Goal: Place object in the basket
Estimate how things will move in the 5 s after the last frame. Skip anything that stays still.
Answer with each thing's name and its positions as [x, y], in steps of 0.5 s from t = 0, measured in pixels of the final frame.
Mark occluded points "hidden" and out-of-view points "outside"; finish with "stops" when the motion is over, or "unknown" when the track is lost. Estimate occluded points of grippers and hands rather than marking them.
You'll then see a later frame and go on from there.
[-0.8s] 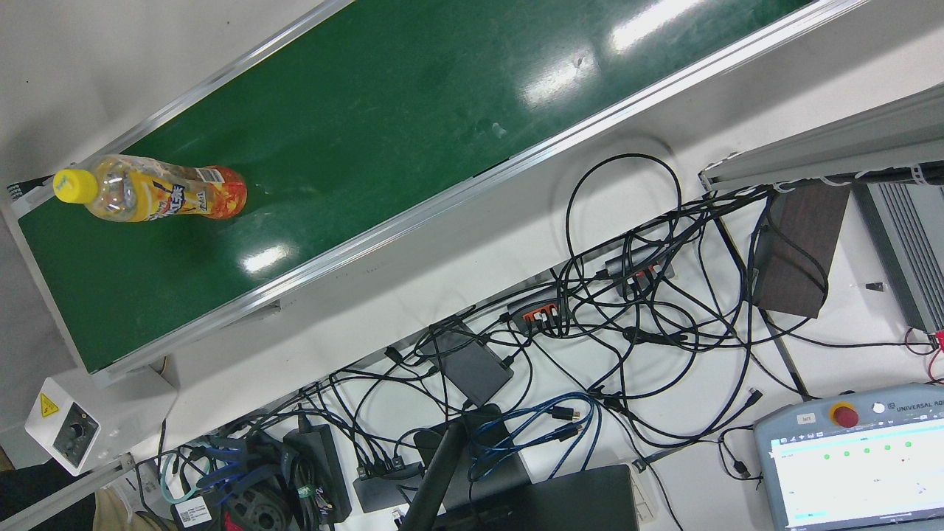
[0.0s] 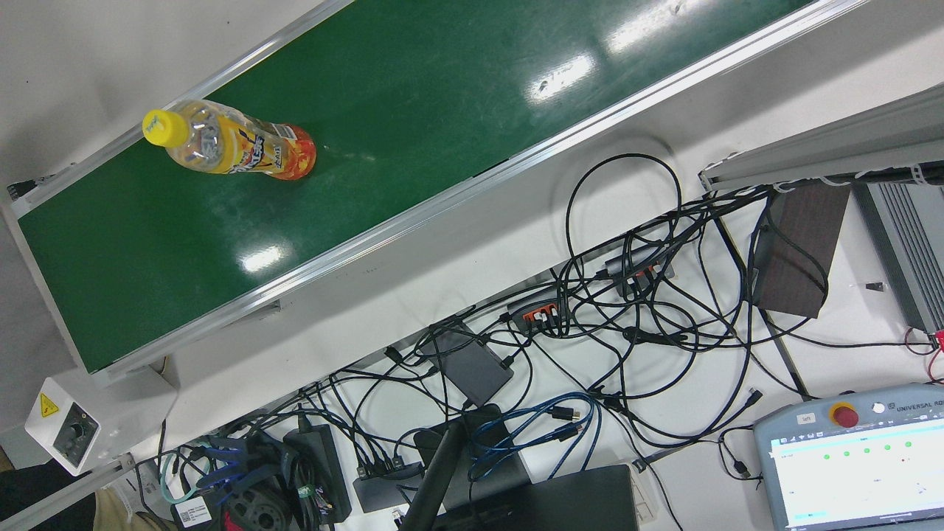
iced tea bottle with yellow cap: [232, 143] [284, 110] [336, 78] [394, 43] [455, 18] [518, 9] [568, 1] hidden hidden hidden hidden

